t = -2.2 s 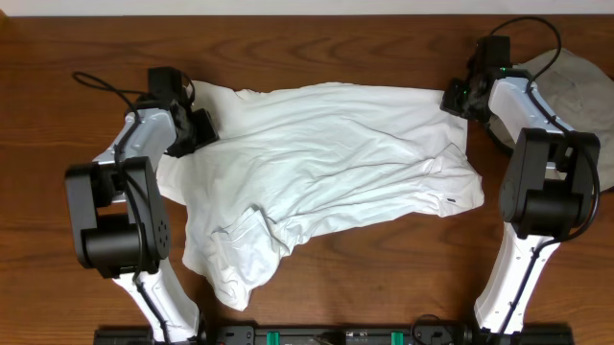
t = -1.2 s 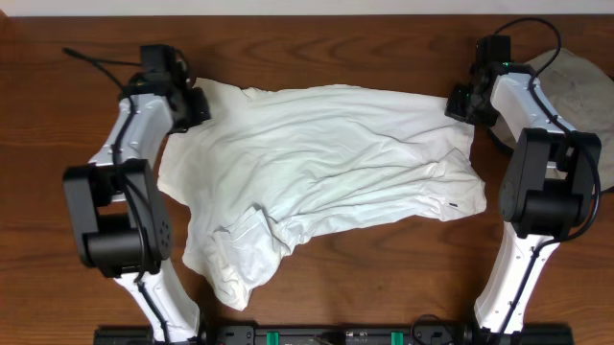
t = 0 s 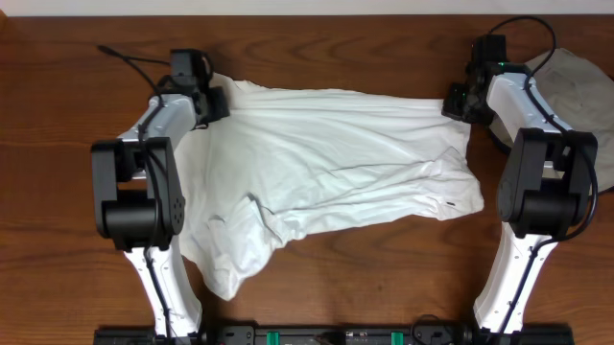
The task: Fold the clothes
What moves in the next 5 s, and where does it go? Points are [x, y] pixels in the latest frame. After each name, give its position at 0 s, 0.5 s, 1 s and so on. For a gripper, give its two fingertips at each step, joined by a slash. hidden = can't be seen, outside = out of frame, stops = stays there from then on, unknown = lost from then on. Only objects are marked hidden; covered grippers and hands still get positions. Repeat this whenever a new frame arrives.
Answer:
white t-shirt: [297, 168] [288, 157] [286, 155] [286, 155] [286, 155] [286, 155] [286, 155] [286, 155] [287, 155] [289, 151] [291, 150]
robot's left gripper: [211, 107]/[212, 107] [196, 92]/[197, 92] [176, 81]/[181, 79] [207, 122]/[215, 119] [231, 180]/[232, 180] [228, 190]/[229, 189] [223, 173]/[224, 172] [207, 169]/[208, 169] [201, 172]/[202, 172] [179, 171]/[180, 170] [164, 169]/[173, 163]
robot's right gripper: [456, 115]/[456, 115] [449, 115]/[449, 115] [476, 84]/[486, 87] [465, 115]/[475, 117] [419, 162]/[422, 162] [418, 161]/[422, 161] [428, 161]/[430, 161] [426, 166]/[428, 166] [430, 167]/[432, 167] [443, 165]/[445, 166] [452, 166]/[452, 166]

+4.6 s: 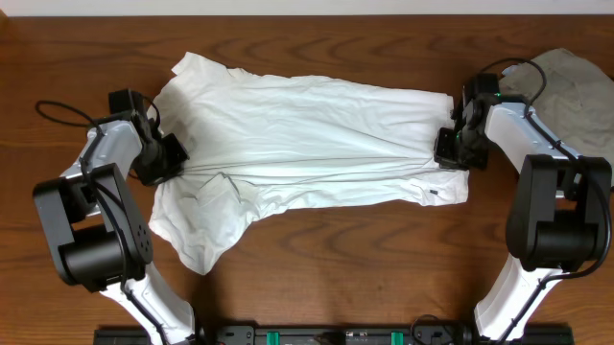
robot's left gripper: [178, 170]/[179, 169] [156, 166]/[168, 159] [153, 146]/[166, 136] [162, 177]/[182, 161] [184, 215]/[204, 200] [186, 222]/[209, 204] [193, 224]/[214, 205] [192, 216]/[213, 198] [193, 219]/[212, 202] [202, 211]/[204, 209] [202, 210]/[203, 210]
robot's right gripper: [443, 164]/[445, 165] [458, 162]/[458, 163] [459, 142]/[506, 155] [442, 169]/[497, 177] [429, 179]/[480, 186] [425, 183]/[474, 190] [420, 181]/[468, 189] [420, 182]/[467, 189] [419, 183]/[467, 190] [418, 179]/[466, 187] [420, 182]/[467, 192]

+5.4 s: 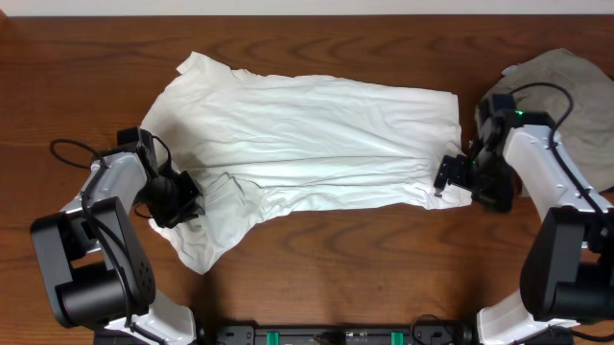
robot's left gripper: [202, 210]/[203, 210] [202, 208]/[202, 208] [201, 206]/[202, 205] [200, 203]/[201, 202] [200, 201]/[201, 200] [200, 201]/[201, 200] [200, 201]/[201, 201] [194, 194]/[194, 194] [191, 189]/[192, 188] [174, 156]/[175, 156] [169, 143]/[170, 143]
robot's right gripper: [438, 190]/[481, 207] [437, 181]/[475, 195] [444, 179]/[488, 195] [446, 166]/[486, 176] [450, 177]/[477, 184] [448, 183]/[462, 187] [459, 195]/[459, 195] [460, 196]/[460, 196] [464, 184]/[464, 184] [474, 172]/[474, 172] [478, 168]/[478, 168]

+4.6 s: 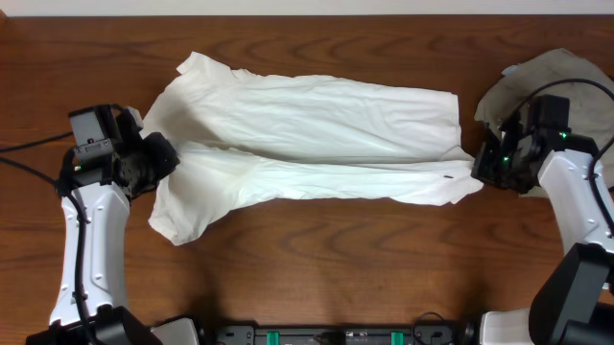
robot's left gripper: [173, 153]/[173, 152] [169, 143]/[170, 142] [166, 141]/[167, 140] [156, 124]/[160, 122] [152, 128]/[164, 120] [145, 137]/[181, 114] [168, 133]/[200, 113] [174, 64]/[216, 48] [180, 61]/[217, 45] [166, 51]/[201, 41] [172, 69]/[204, 59]
robot's right gripper: [477, 172]/[477, 172] [478, 166]/[478, 166] [466, 148]/[466, 148] [471, 149]/[471, 149] [470, 149]/[471, 150] [453, 144]/[495, 159] [447, 125]/[488, 140] [469, 59]/[509, 68] [432, 80]/[468, 87] [430, 95]/[468, 99] [432, 95]/[471, 99]

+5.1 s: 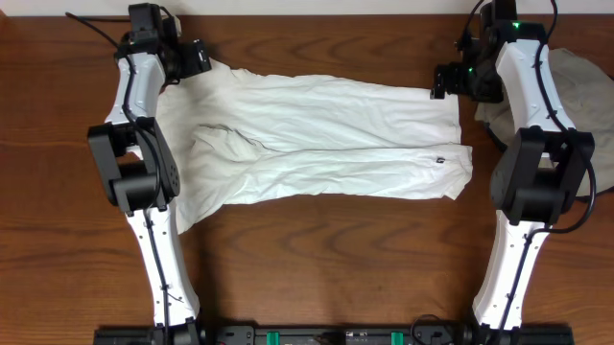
white t-shirt: [293, 142] [293, 142] [293, 142] [293, 142] [293, 142] [293, 142] [293, 142] [293, 145] [293, 153] [295, 159] [298, 164]
robot's left gripper: [174, 68]/[206, 58] [182, 65]/[210, 58] [185, 65]/[205, 60] [183, 66]/[209, 59] [194, 65]/[199, 64] [197, 65]/[197, 65] [199, 67]/[200, 67] [195, 77]/[196, 77] [189, 95]/[190, 95] [152, 110]/[153, 109] [161, 126]/[161, 125]
robot's right gripper: [432, 96]/[471, 99] [437, 101]/[479, 104] [438, 92]/[477, 92] [429, 94]/[462, 95] [434, 91]/[447, 92] [440, 92]/[440, 92] [442, 97]/[442, 97] [451, 94]/[451, 94] [458, 105]/[458, 105] [476, 112]/[476, 112] [477, 124]/[477, 124]

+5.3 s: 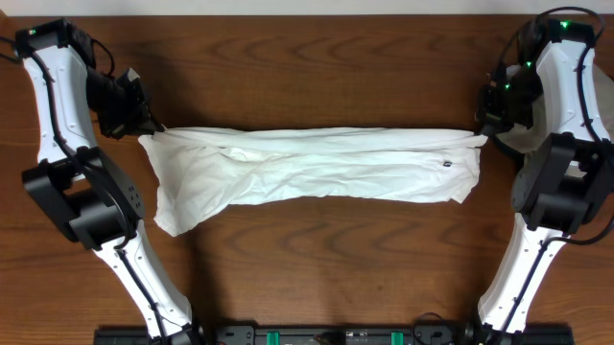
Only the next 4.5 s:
robot's left gripper: [162, 131]/[163, 130] [166, 142]/[166, 141] [167, 155]/[168, 155] [157, 161]/[158, 161] [143, 170]/[169, 154] [136, 147]/[163, 132] [155, 119]/[209, 115] [255, 136]/[301, 143] [294, 161]/[336, 169] [294, 161]/[336, 169]
robot's right gripper: [477, 135]/[477, 135] [480, 145]/[480, 145] [480, 146]/[480, 146] [481, 147]/[482, 147] [477, 146]/[484, 148] [472, 123]/[501, 132] [482, 94]/[539, 105] [463, 134]/[514, 145] [464, 161]/[508, 178] [458, 171]/[494, 191]

